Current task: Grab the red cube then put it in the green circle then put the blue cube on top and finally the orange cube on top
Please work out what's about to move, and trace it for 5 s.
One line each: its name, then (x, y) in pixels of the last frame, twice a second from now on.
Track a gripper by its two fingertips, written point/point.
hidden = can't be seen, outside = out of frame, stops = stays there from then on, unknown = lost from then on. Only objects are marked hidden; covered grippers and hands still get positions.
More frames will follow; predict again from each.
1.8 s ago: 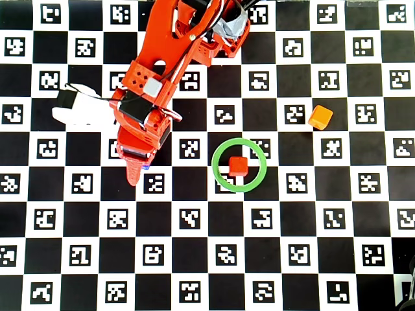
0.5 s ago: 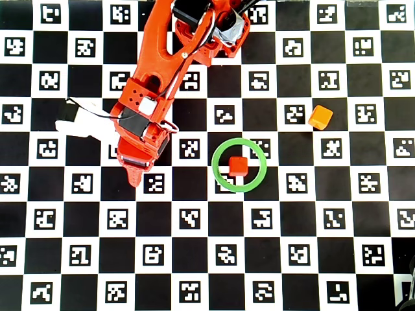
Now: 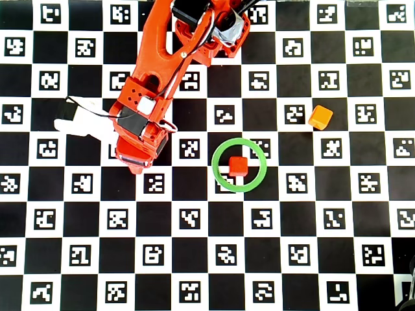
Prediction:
red robot gripper: (139, 172)/(145, 154) (139, 171)/(145, 154) (139, 174)/(145, 155) (139, 172)/(145, 154) (158, 172)/(164, 154) (192, 174)/(196, 156) (228, 178)/(231, 158) (248, 180)/(248, 159) (248, 180)/(248, 159) (243, 180)/(243, 158) (238, 179)/(239, 157)

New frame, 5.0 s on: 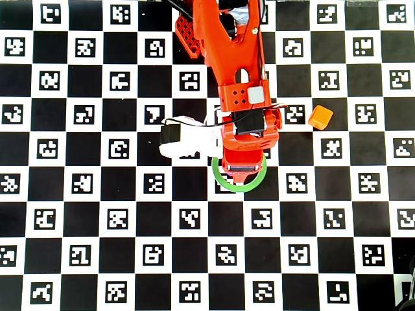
red robot gripper: (238, 179)/(239, 157) (241, 178)/(242, 155) (241, 182)/(242, 155) (239, 188)/(242, 153) (245, 188)/(247, 149) (256, 181)/(254, 141) (287, 164)/(279, 125) (332, 142)/(313, 110) (350, 131)/(322, 106) (352, 127)/(319, 107) (344, 128)/(313, 110)

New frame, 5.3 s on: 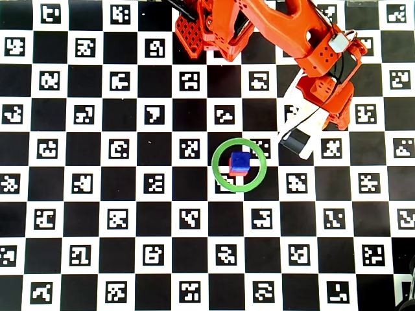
orange cube: hidden hidden hidden hidden (311, 121) (290, 137) (259, 157) (252, 161) (248, 165) (244, 162) hidden
red robot gripper: (342, 130)/(312, 111) (337, 127)/(312, 112) (331, 124)/(312, 113) (328, 123)/(311, 112) (320, 127)/(303, 115) (301, 147)/(287, 129) (267, 170)/(260, 149) (258, 175)/(254, 153) (253, 179)/(250, 157) (247, 178)/(246, 154) (245, 176)/(244, 153)

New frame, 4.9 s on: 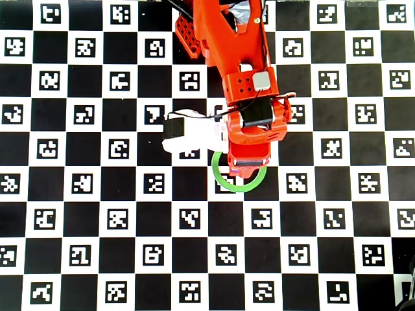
red robot gripper: (244, 176)/(244, 153) (247, 176)/(246, 152) (247, 179)/(246, 152) (247, 182)/(246, 152) (246, 192)/(245, 151) (248, 195)/(246, 150) (247, 185)/(244, 142) (233, 155)/(233, 123) (212, 128)/(212, 118) (207, 126)/(204, 120) (203, 123)/(198, 122)

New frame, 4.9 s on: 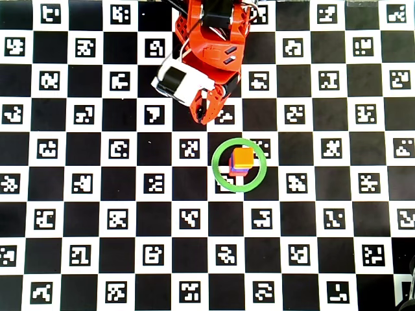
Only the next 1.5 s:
red robot gripper: (203, 124)/(197, 122) (206, 121)/(201, 120) (210, 119)/(204, 118) (213, 117)/(208, 117)

